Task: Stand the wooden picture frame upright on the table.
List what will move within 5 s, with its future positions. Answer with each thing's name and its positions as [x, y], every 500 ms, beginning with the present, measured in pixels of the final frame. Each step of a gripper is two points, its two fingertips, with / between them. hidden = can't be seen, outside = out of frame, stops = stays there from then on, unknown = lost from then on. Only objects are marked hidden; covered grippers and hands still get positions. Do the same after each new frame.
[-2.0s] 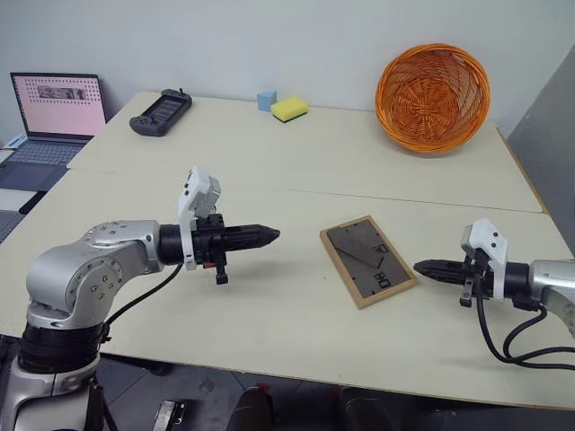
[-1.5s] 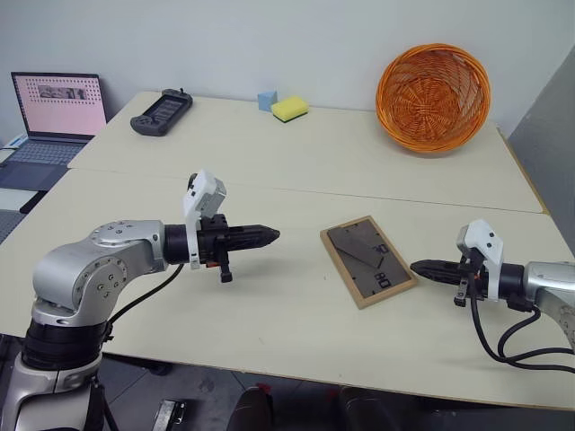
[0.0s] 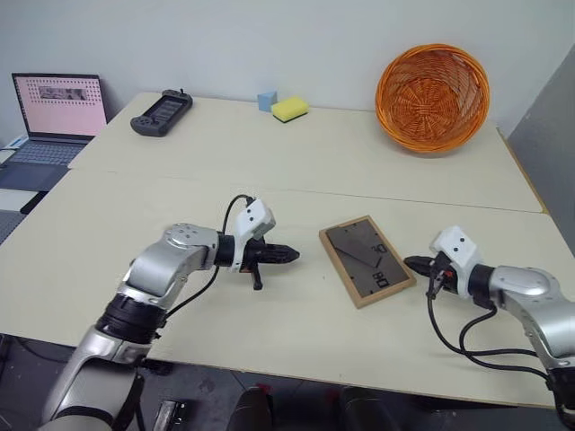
wooden picture frame: [367, 261] [363, 261] [363, 261] [360, 260] [356, 259] stops
left gripper: [299, 255]/[298, 253] [313, 246]/[312, 244] [317, 244]/[316, 242] [322, 240]/[322, 238] [323, 236]/[323, 234] [309, 248]/[308, 247] [298, 266]/[296, 267] [312, 264]/[310, 265] [315, 264]/[308, 268] [321, 266]/[311, 270] [328, 267]/[315, 272]
right gripper: [403, 261]/[404, 260] [398, 262]/[399, 260] [406, 268]/[407, 267] [399, 268]/[400, 267] [393, 268]/[394, 267] [399, 266]/[399, 264] [402, 262]/[402, 260] [402, 263]/[403, 261] [402, 264]/[402, 262] [399, 267]/[400, 265] [394, 270]/[395, 268]

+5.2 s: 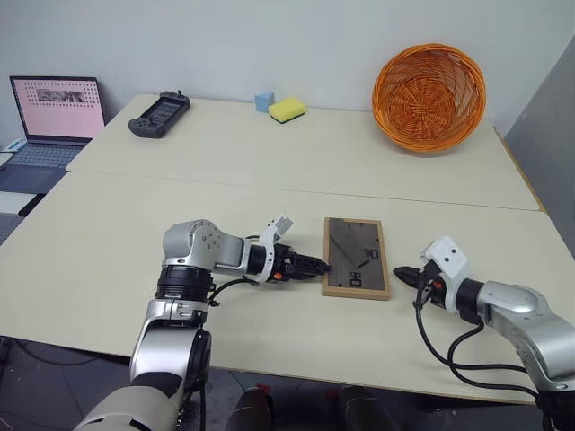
wooden picture frame: [356, 259] [355, 259] [343, 251] [336, 245] [339, 244] [337, 231] [326, 202] [331, 180] [333, 165] [339, 166] [336, 161]
left gripper: [331, 268]/[316, 273] [326, 267]/[313, 272] [328, 266]/[314, 271] [329, 261]/[316, 266] [329, 254]/[320, 259] [322, 243]/[318, 246] [308, 218]/[304, 218] [306, 201]/[302, 198] [305, 190]/[300, 183] [309, 192]/[304, 185] [308, 186]/[304, 179]
right gripper: [393, 271]/[394, 269] [388, 271]/[388, 269] [375, 262]/[375, 261] [367, 258]/[368, 257] [371, 262]/[371, 260] [379, 249]/[381, 247] [400, 218]/[402, 216] [384, 192]/[389, 187] [367, 177]/[376, 169] [347, 169]/[359, 161] [345, 166]/[351, 162]

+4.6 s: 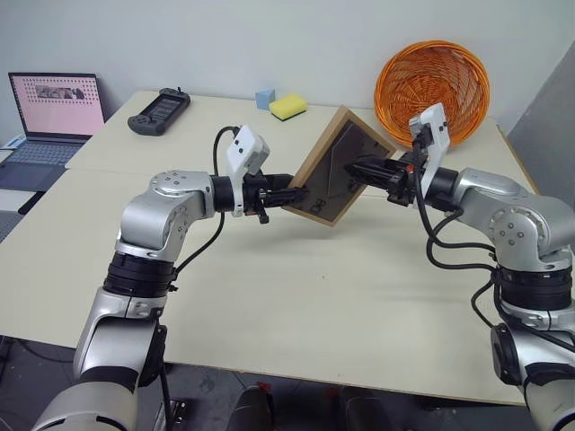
wooden picture frame: [340, 166] [335, 160] [331, 151] [339, 150] [330, 151] [323, 214] [329, 197] [343, 195] [347, 194] [351, 198] [351, 210]
left gripper: [309, 192]/[305, 185] [308, 185]/[304, 178] [304, 177]/[299, 170] [311, 173]/[306, 167] [303, 173]/[298, 167] [302, 221]/[297, 222] [306, 207]/[302, 209] [319, 206]/[314, 208] [322, 206]/[317, 208] [324, 211]/[319, 214] [322, 218]/[317, 221]
right gripper: [343, 168]/[356, 160] [345, 165]/[350, 163] [347, 164]/[350, 162] [352, 172]/[355, 168] [387, 196]/[408, 175] [386, 196]/[402, 164] [374, 199]/[389, 170] [363, 194]/[373, 165] [363, 191]/[371, 163] [367, 192]/[374, 168] [365, 208]/[372, 186]

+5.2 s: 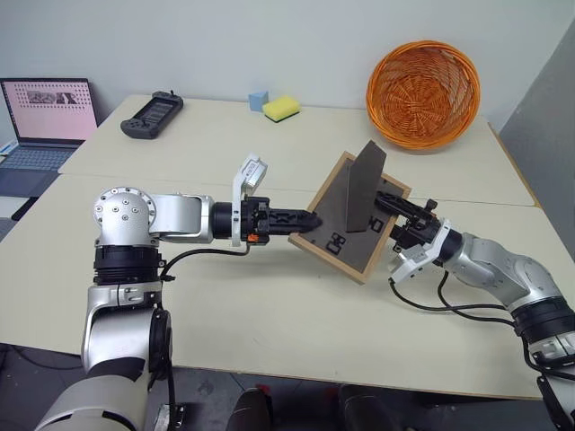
wooden picture frame: [351, 215] [349, 216] [349, 216] [349, 216] [347, 217] [347, 218] [347, 215] [341, 195] [325, 182] [340, 191] [349, 198]
left gripper: [322, 221]/[316, 224] [321, 221]/[315, 224] [321, 220]/[315, 224] [320, 220]/[315, 224] [319, 219]/[308, 225] [320, 218]/[304, 227] [307, 192]/[293, 201] [287, 181]/[268, 177] [285, 208]/[254, 189] [283, 199]/[253, 181] [286, 203]/[257, 183]
right gripper: [364, 214]/[372, 193] [363, 213]/[370, 193] [363, 210]/[369, 193] [363, 209]/[369, 193] [364, 205]/[367, 197] [364, 205]/[367, 199] [364, 203]/[368, 196] [352, 196]/[358, 188] [323, 198]/[331, 195] [331, 212]/[339, 207] [332, 223]/[341, 218]

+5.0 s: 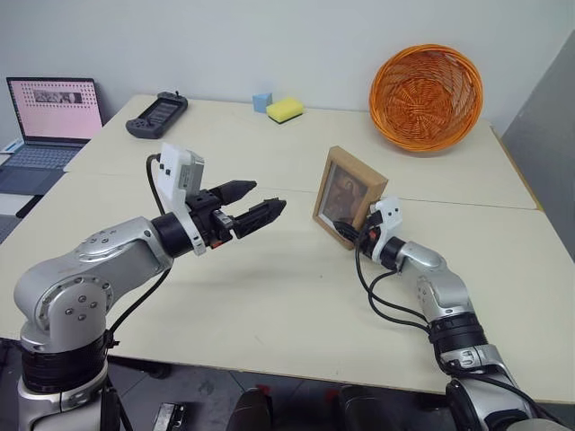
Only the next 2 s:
left gripper: [286, 203]/[257, 183] [288, 200]/[258, 181] [289, 199]/[260, 180] [286, 208]/[257, 188] [280, 222]/[253, 200]
right gripper: [332, 223]/[341, 218] [336, 219]/[344, 215] [336, 221]/[351, 212] [339, 232]/[363, 220] [349, 242]/[370, 232]

